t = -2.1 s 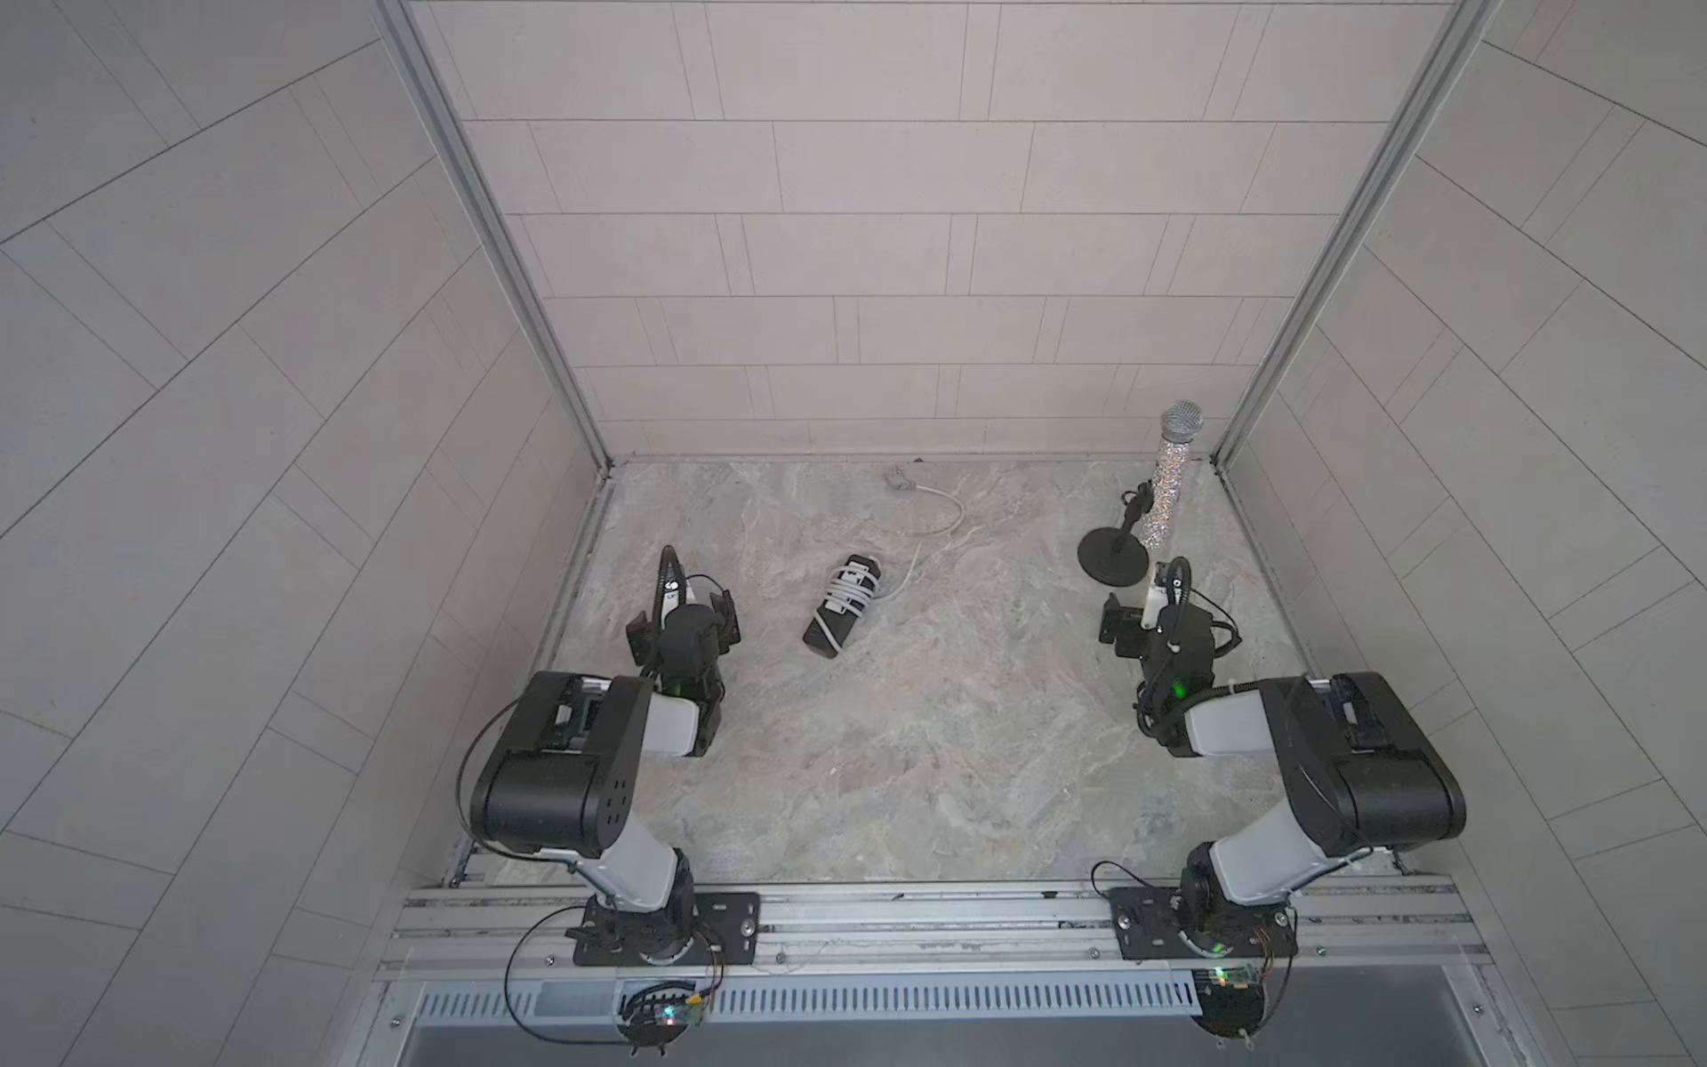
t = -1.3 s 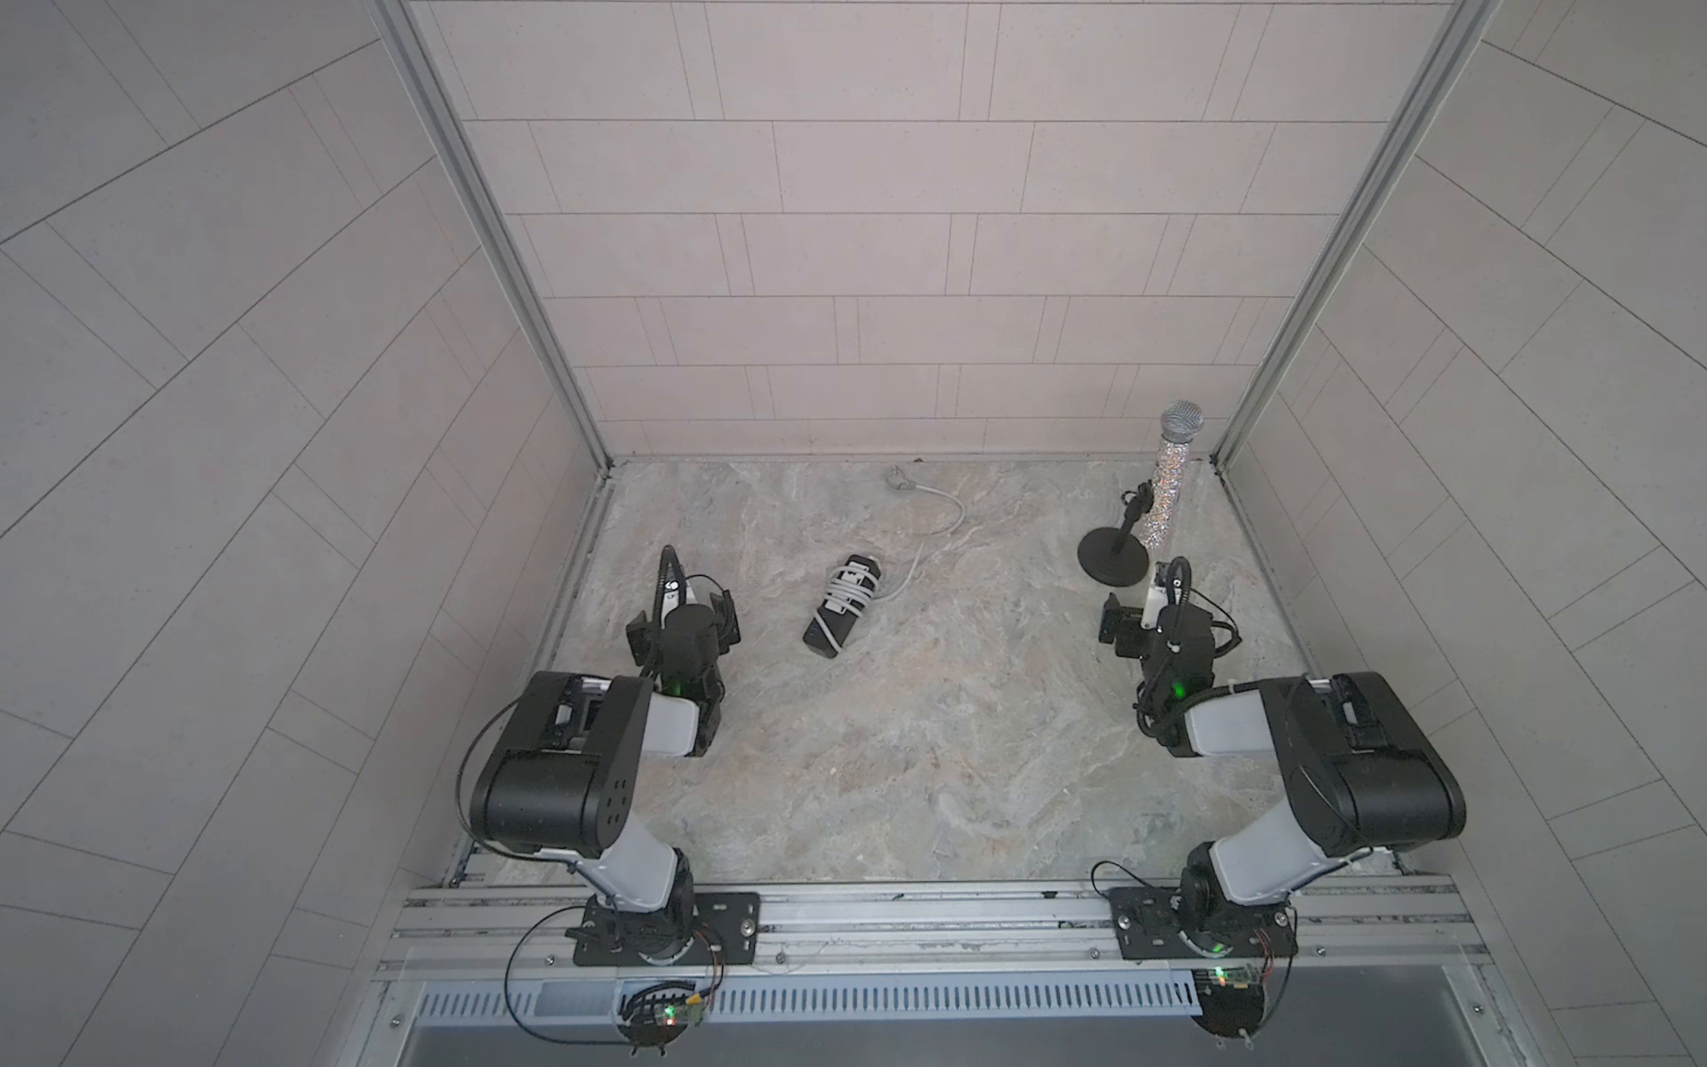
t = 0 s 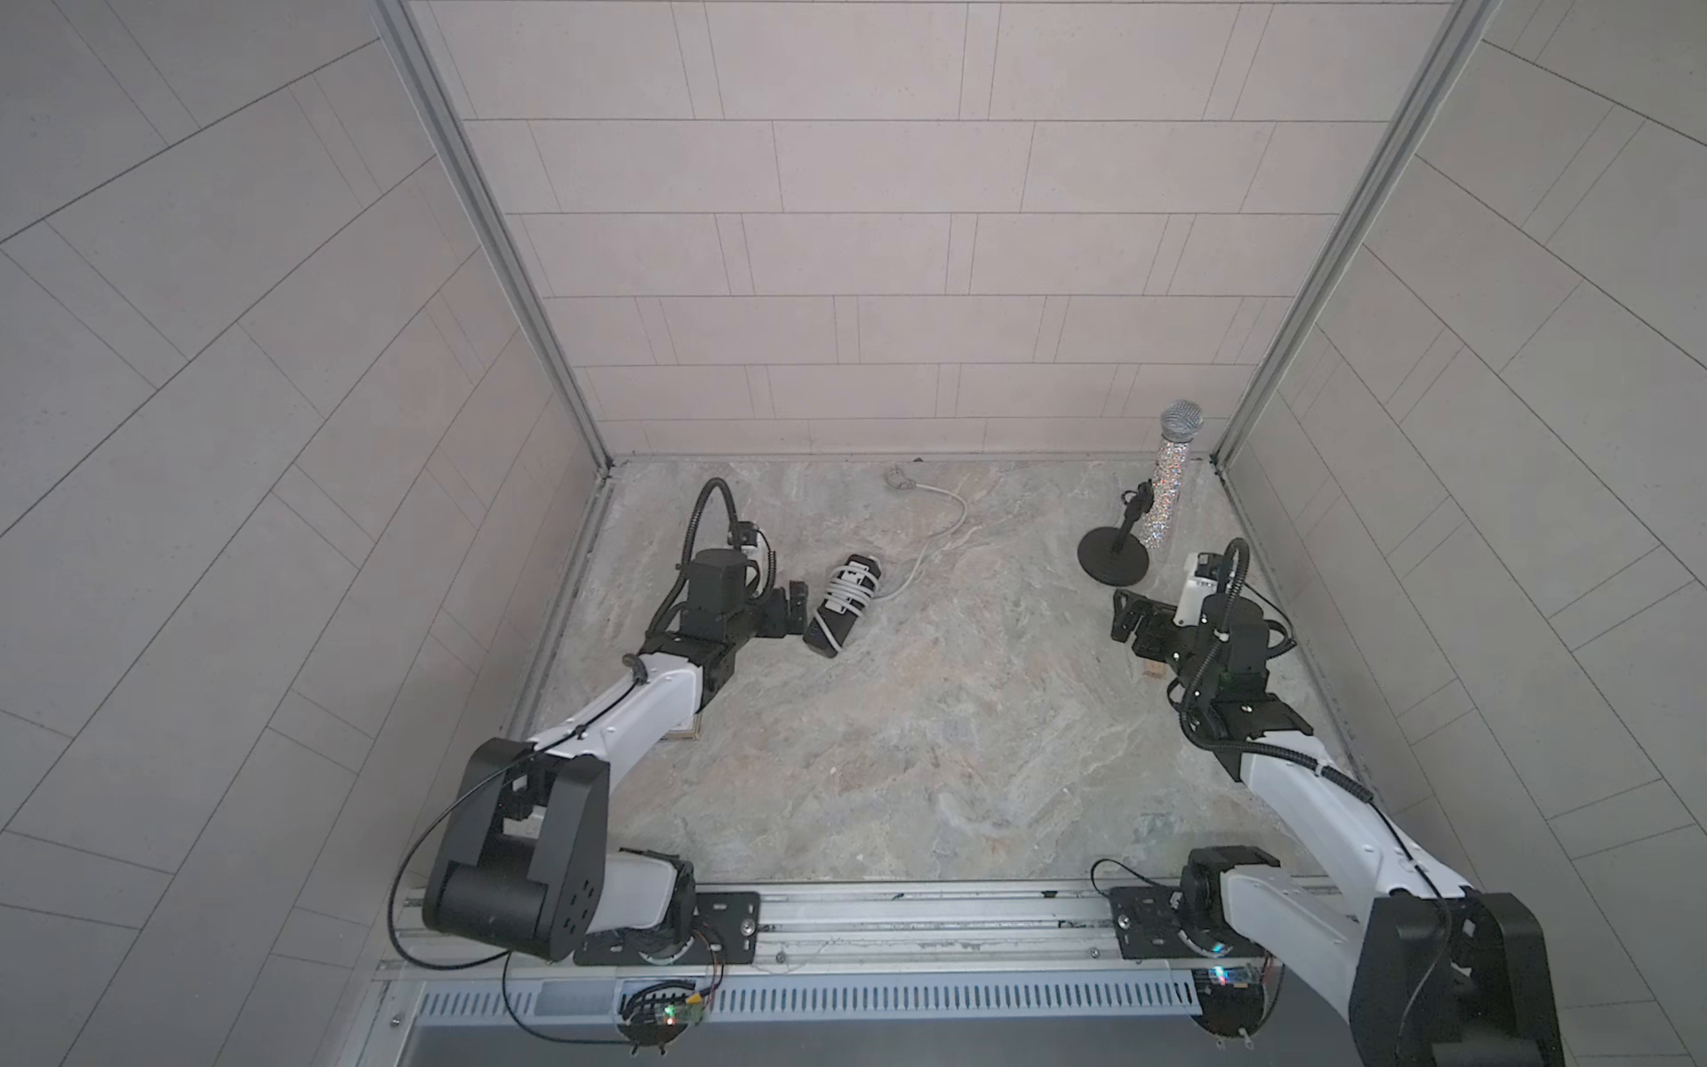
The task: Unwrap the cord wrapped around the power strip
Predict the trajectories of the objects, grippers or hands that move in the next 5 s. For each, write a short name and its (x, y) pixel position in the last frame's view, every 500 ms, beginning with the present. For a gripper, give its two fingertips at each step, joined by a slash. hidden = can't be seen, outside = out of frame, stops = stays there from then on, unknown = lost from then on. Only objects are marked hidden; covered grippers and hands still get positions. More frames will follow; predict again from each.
black power strip: (843, 606) (843, 606) (843, 606) (841, 602) (833, 572) (830, 544) (837, 535) (837, 525) (838, 525) (840, 531) (838, 540)
white power cord: (867, 568) (867, 568) (867, 568) (865, 566) (859, 544) (857, 522) (864, 515) (864, 517) (868, 519) stops
left gripper: (750, 592)/(803, 584) (801, 597)/(840, 605) (814, 622)/(856, 638) (811, 623)/(850, 638) (802, 598)/(838, 612) (794, 570)/(826, 591) (792, 554)/(819, 586) (789, 536)/(816, 574) (789, 536)/(816, 574) (790, 542)/(818, 579) (792, 554)/(824, 589)
right gripper: (1118, 595)/(1187, 616) (1103, 581)/(1168, 597) (1102, 582)/(1166, 598) (1103, 583)/(1166, 599) (1101, 586)/(1157, 600) (1064, 576)/(1112, 574) (977, 551)/(1018, 510) (908, 535)/(935, 490) (858, 577)/(882, 540) (855, 539)/(868, 519) (903, 464)/(909, 456)

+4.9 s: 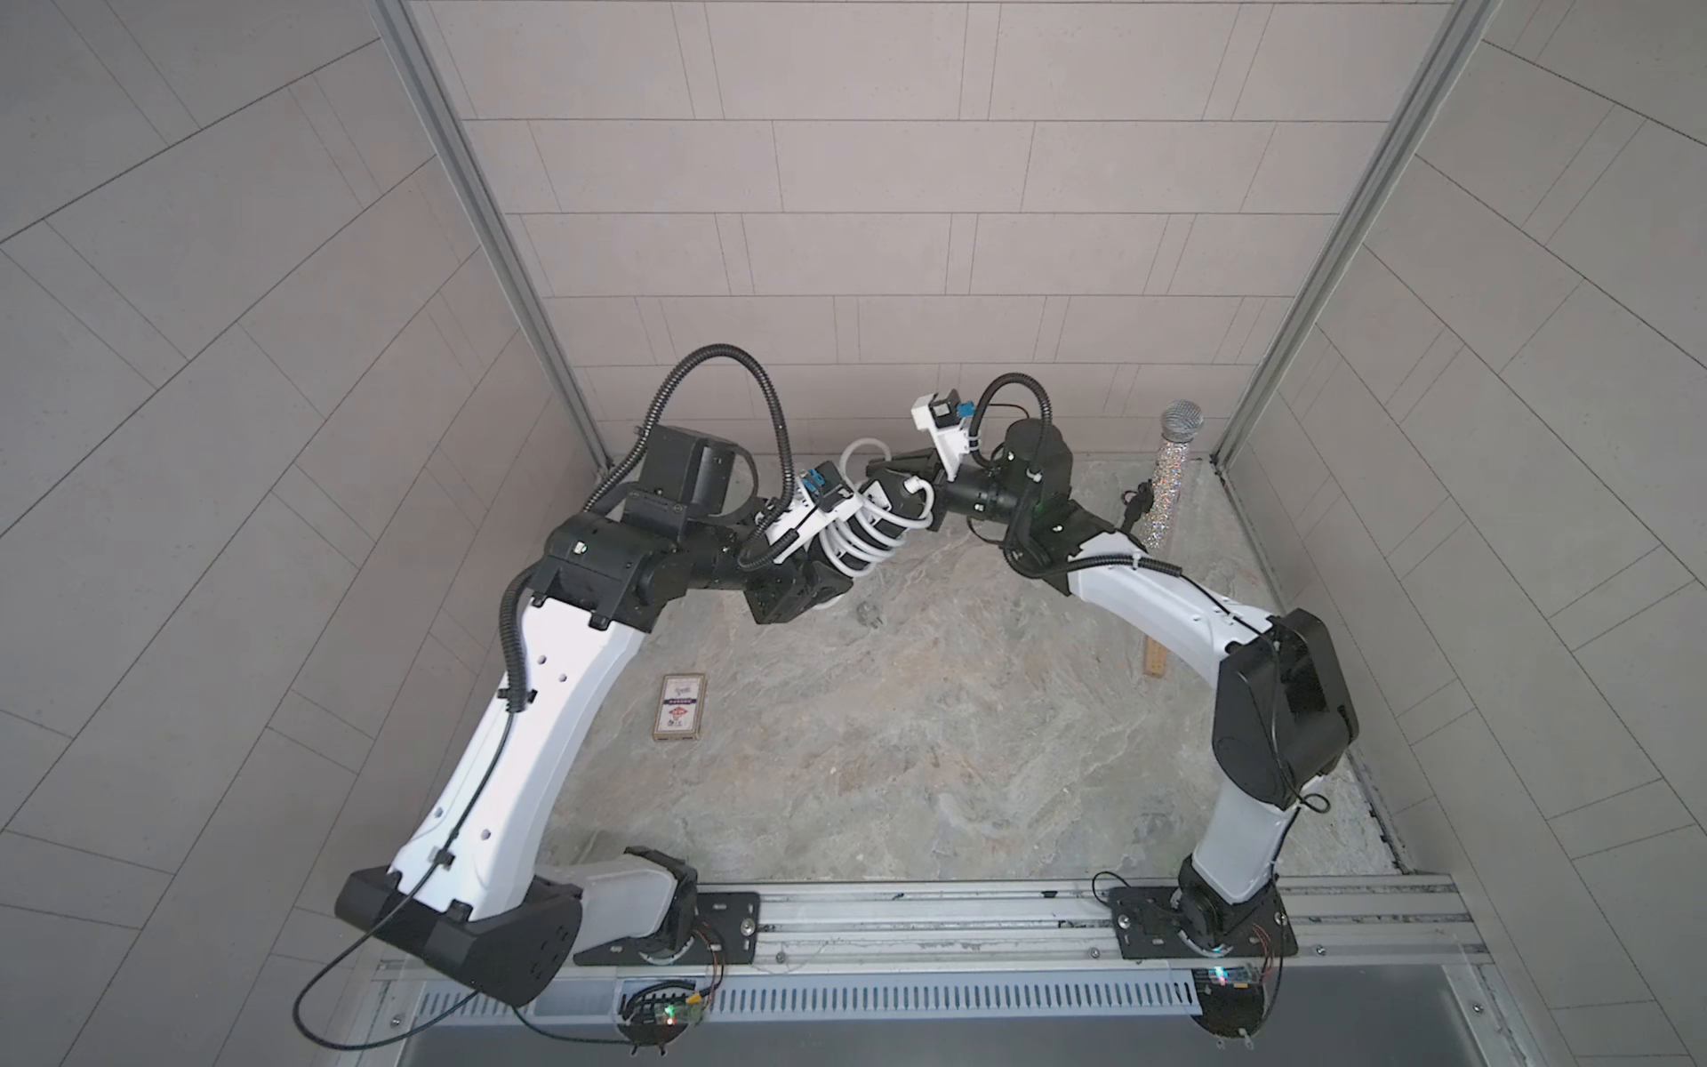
black power strip: (840, 544) (831, 529) (827, 479) (827, 467) (827, 469) (864, 519) (878, 547) (878, 547) (876, 548) (865, 554) (828, 526)
white power cord: (872, 523) (901, 505) (896, 493) (889, 475) (883, 480) (888, 517) (888, 547) (888, 547) (887, 547) (884, 545) (897, 527)
left gripper: (792, 558)/(822, 595) (790, 544)/(830, 575) (787, 503)/(832, 532) (787, 493)/(832, 523) (787, 496)/(832, 525) (821, 540)/(864, 574) (835, 568)/(880, 608) (835, 568)/(880, 608) (834, 570)/(879, 610) (825, 580)/(870, 616) (792, 553)/(835, 576)
right gripper: (872, 467)/(878, 459) (988, 456)/(995, 448) (983, 498)/(991, 490) (972, 452)/(980, 444) (991, 507)/(1014, 494) (968, 557)/(1005, 519) (894, 551)/(910, 514) (875, 547)/(891, 513) (857, 552)/(870, 530) (859, 487)/(867, 479) (958, 514)/(966, 506)

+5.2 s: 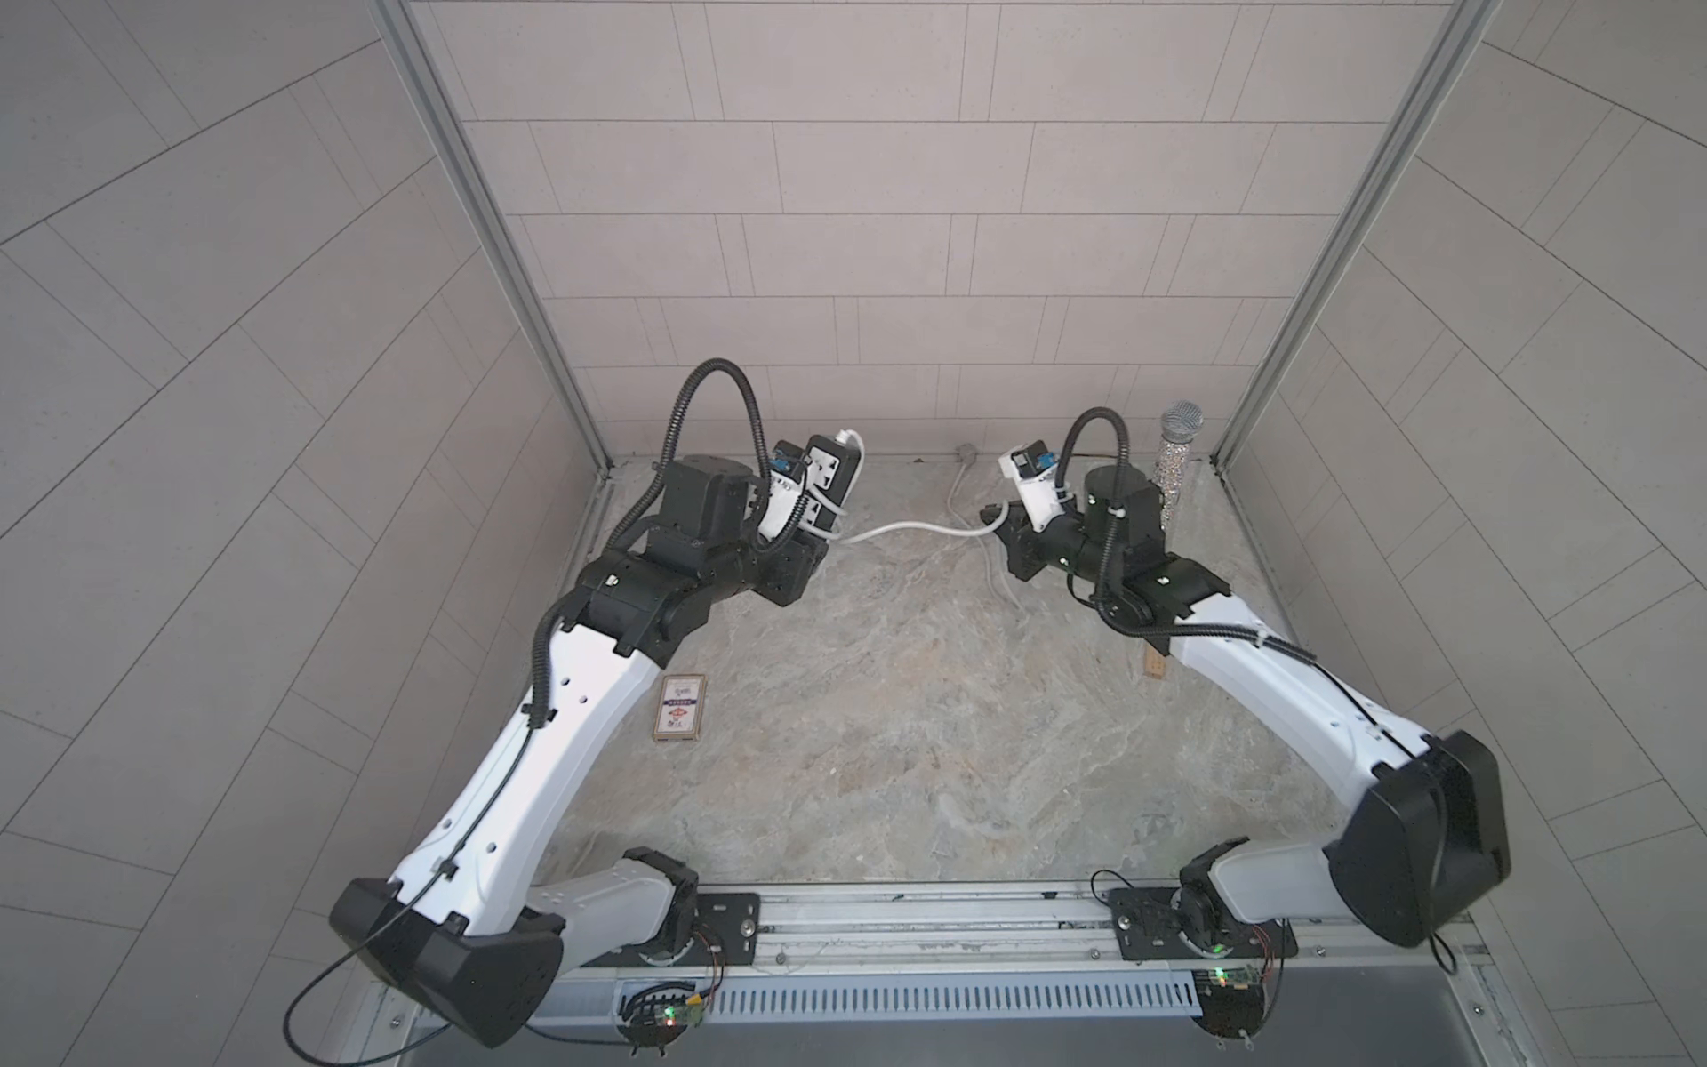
black power strip: (814, 515) (820, 548) (823, 580) (837, 543) (852, 589) (859, 624) hidden hidden (802, 527) (799, 481) (807, 490)
white power cord: (901, 520) (918, 523) (932, 525) (920, 550) (927, 521) (990, 531) (972, 573) (949, 601) (926, 606) (929, 614) (938, 619)
left gripper: (779, 542)/(822, 560) (787, 570)/(831, 595) (791, 598)/(834, 626) (800, 570)/(845, 593) (815, 607)/(859, 637) (815, 632)/(852, 663) (764, 613)/(798, 633) (741, 585)/(774, 603) (763, 545)/(801, 570) (765, 511)/(807, 528) (779, 519)/(827, 531)
right gripper: (998, 525)/(1006, 517) (1002, 461)/(1011, 453) (1026, 395)/(1036, 387) (995, 512)/(1004, 504) (968, 368)/(979, 360) (1105, 364)/(1118, 359) (1092, 474)/(1103, 467) (1061, 570)/(1070, 562) (1020, 644)/(1037, 629) (1046, 708)/(1080, 677) (1010, 670)/(1043, 634)

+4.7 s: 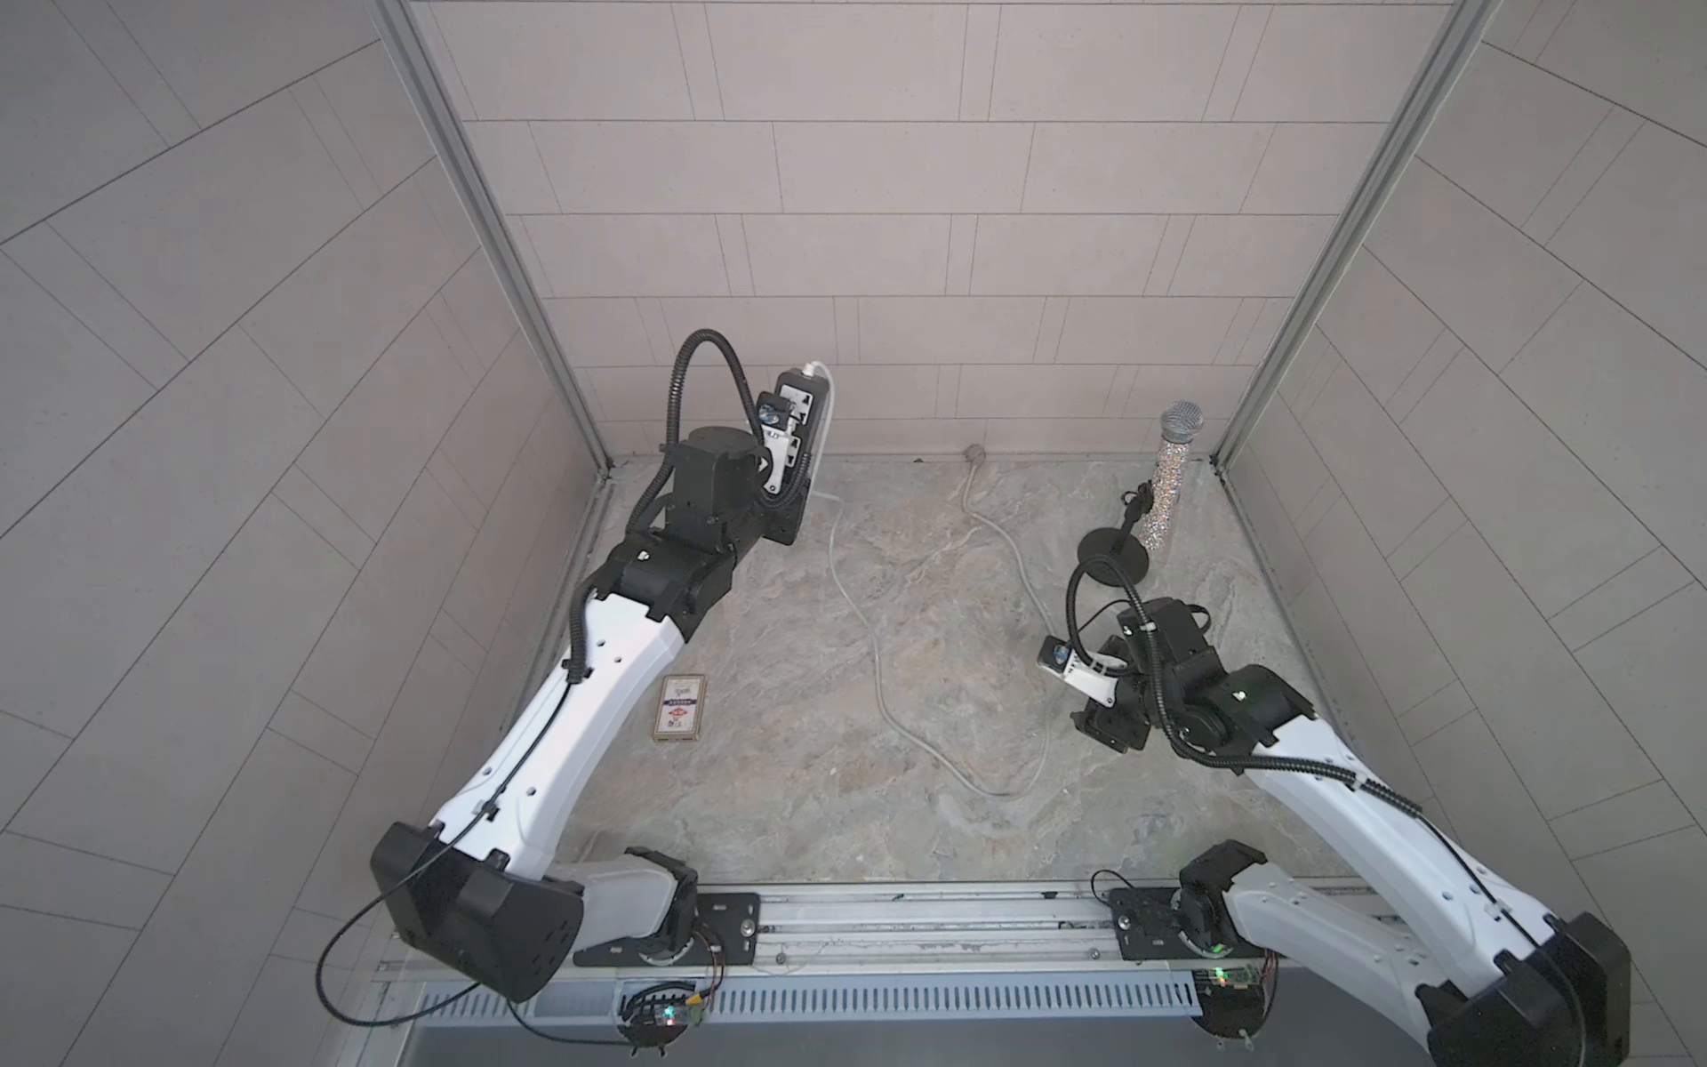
black power strip: (789, 456) (822, 520) (830, 516) (828, 496) (808, 499) (803, 506) (803, 509) (794, 514) (852, 464) (843, 461) (819, 486)
left gripper: (760, 491)/(806, 501) (795, 544)/(845, 558) (810, 542)/(861, 553) (811, 529)/(858, 531) (809, 530)/(843, 511) (806, 533)/(838, 509) (806, 536)/(837, 512) (796, 541)/(828, 512) (746, 516)/(783, 505) (750, 477)/(792, 487) (762, 468)/(804, 466)
right gripper: (1072, 720)/(1107, 688) (955, 627)/(987, 587) (910, 571)/(940, 531) (904, 530)/(933, 490) (866, 548)/(901, 517) (834, 545)/(871, 518) (825, 542)/(856, 517) (815, 542)/(840, 522) (864, 498)/(886, 477) (859, 497)/(881, 473) (842, 519)/(863, 491)

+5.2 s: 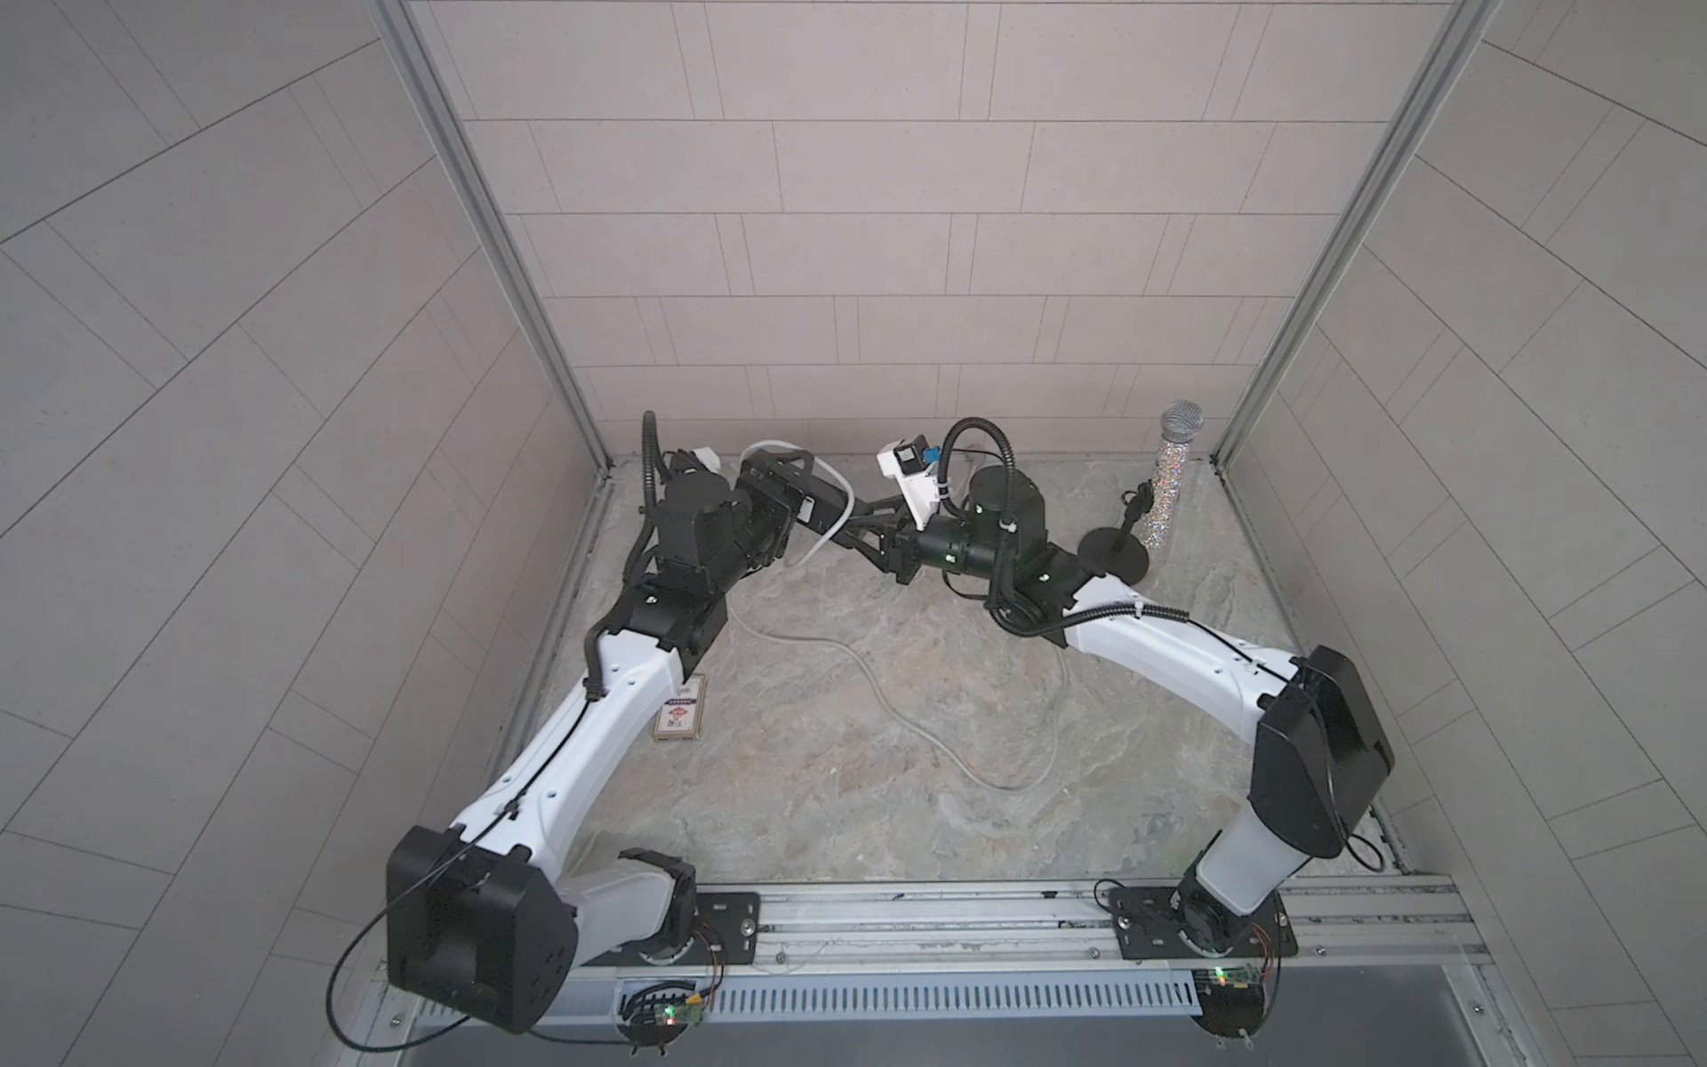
black power strip: (811, 504) (815, 504) (812, 506) (798, 495) (778, 476) (763, 466) (760, 475) (758, 489) (750, 503) (732, 515) (711, 530)
left gripper: (765, 480)/(806, 459) (765, 486)/(803, 463) (765, 492)/(801, 470) (755, 486)/(788, 461) (737, 475)/(767, 444) (727, 470)/(752, 436) (728, 478)/(750, 443) (728, 492)/(756, 457) (729, 507)/(760, 475) (724, 528)/(746, 496) (716, 550)/(727, 518)
right gripper: (835, 533)/(856, 504) (835, 536)/(858, 504) (831, 540)/(859, 506) (817, 556)/(845, 520) (796, 579)/(823, 542) (760, 569)/(787, 540) (741, 563)/(766, 545) (781, 575)/(795, 564) (838, 586)/(846, 578) (871, 619)/(879, 611) (876, 683)/(884, 675)

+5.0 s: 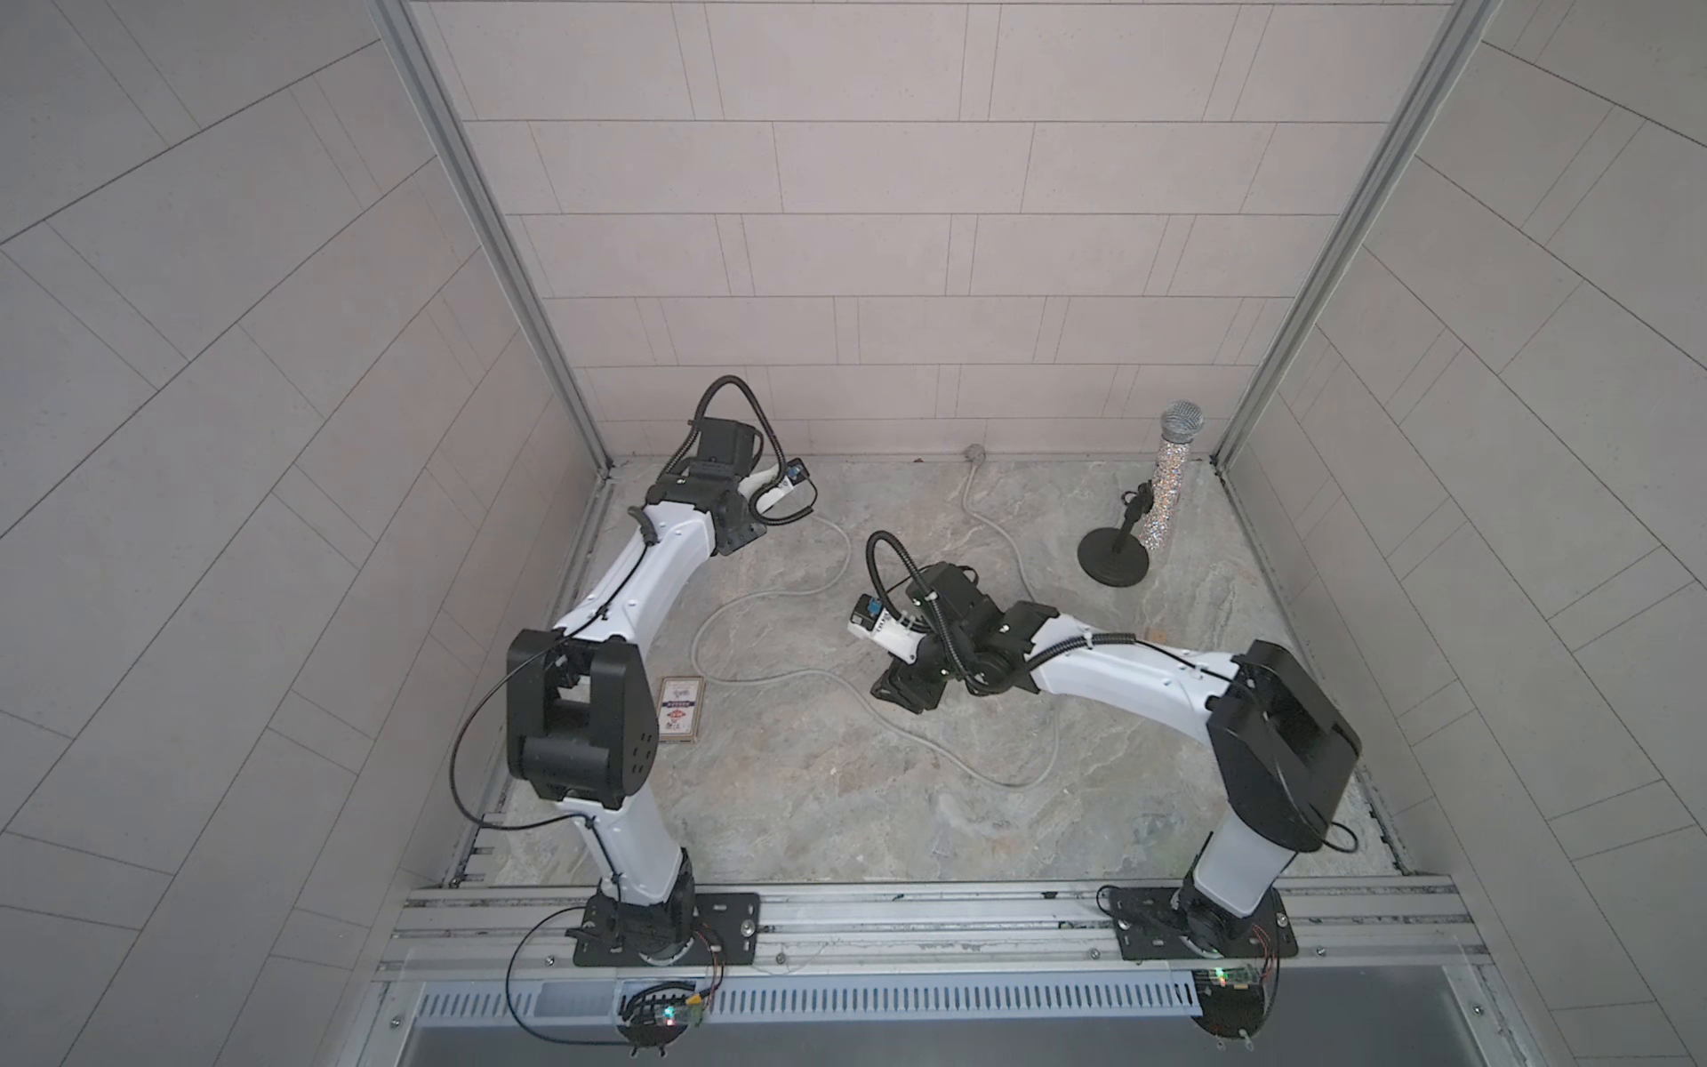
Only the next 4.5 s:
black power strip: (709, 531) (701, 536) (702, 544) (709, 580) (717, 597) stops
white power cord: (909, 646) (911, 646) (921, 648) (947, 648) stops
left gripper: (715, 552)/(725, 520) (712, 558)/(720, 525) (716, 563)/(720, 531) (735, 591)/(723, 559) (751, 608)/(735, 571) (714, 596)/(735, 566) (639, 583)/(738, 579) (627, 650)/(728, 630) (638, 633)/(737, 617) (640, 627)/(739, 611)
right gripper: (872, 691)/(880, 683) (869, 714)/(879, 709) (894, 735)/(906, 730) (938, 758)/(961, 755) (939, 726)/(979, 719) (1011, 660)/(1061, 656) (1111, 610)/(1179, 616) (1122, 615)/(1201, 626) (1110, 606)/(1193, 623) (1112, 598)/(1195, 616)

